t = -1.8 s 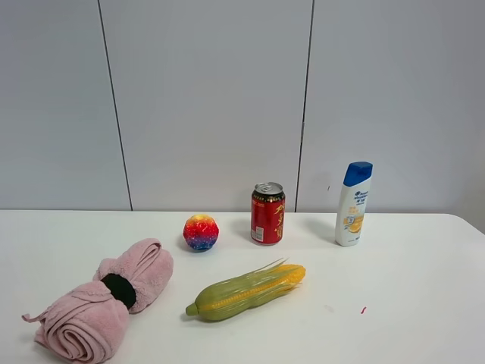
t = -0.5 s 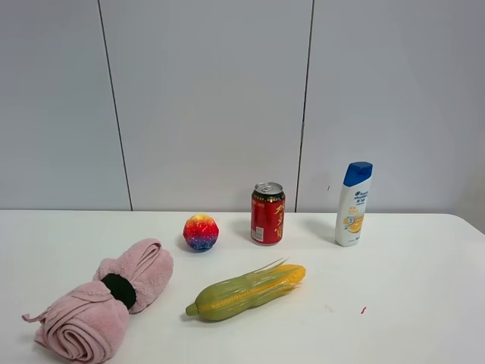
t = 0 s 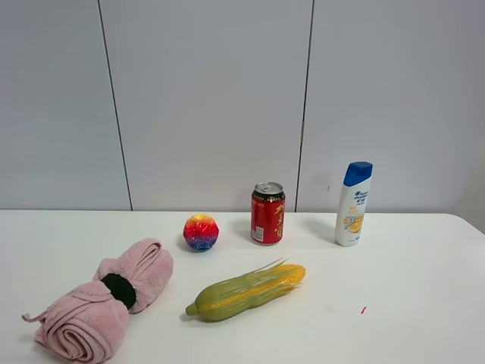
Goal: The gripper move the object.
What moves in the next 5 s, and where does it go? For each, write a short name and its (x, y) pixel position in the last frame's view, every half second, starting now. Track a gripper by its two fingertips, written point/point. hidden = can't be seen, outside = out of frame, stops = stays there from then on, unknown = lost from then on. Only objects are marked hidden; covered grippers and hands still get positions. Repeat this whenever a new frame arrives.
rolled pink towel with black band: (108, 300) (108, 300) (108, 300) (108, 300) (108, 300) (108, 300) (108, 300) (105, 300) (102, 281) (101, 241) (136, 177)
black robot gripper: outside outside outside outside (48, 226)/(114, 240) (71, 258)/(133, 272) (84, 282)/(138, 299) (93, 294)/(132, 311) (98, 278)/(128, 291) (96, 241)/(128, 254) (132, 187)/(168, 196)

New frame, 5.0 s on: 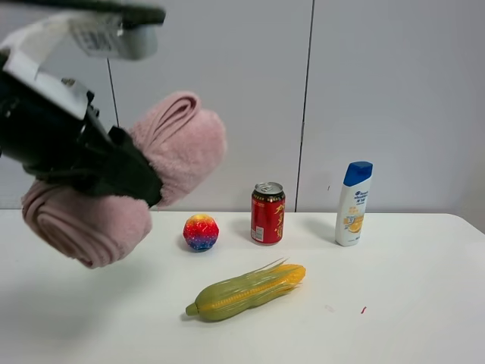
rolled pink towel with black band: (124, 180) (268, 141) (413, 101) (435, 179) (410, 255) (397, 278) (384, 286) (376, 292) (398, 300) (386, 296) (386, 296)
black robot gripper: (121, 191)/(156, 202) (253, 138)/(302, 135) (384, 84)/(448, 68) (406, 164)/(462, 144) (386, 241)/(430, 228) (373, 265)/(415, 254) (362, 274)/(401, 265) (351, 280)/(400, 270) (349, 288)/(419, 266) (354, 237)/(431, 219) (309, 180)/(373, 180)

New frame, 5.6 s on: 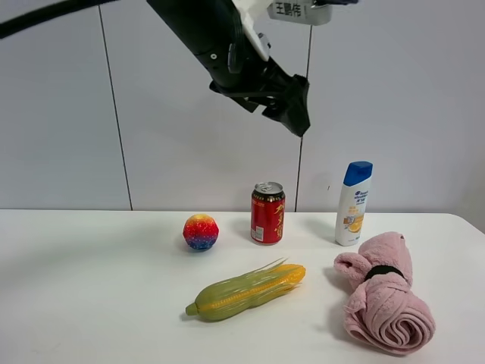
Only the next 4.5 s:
black robot gripper: (254, 111)/(304, 133) (151, 114)/(196, 133) (30, 76)/(67, 93) outside outside outside outside outside outside outside

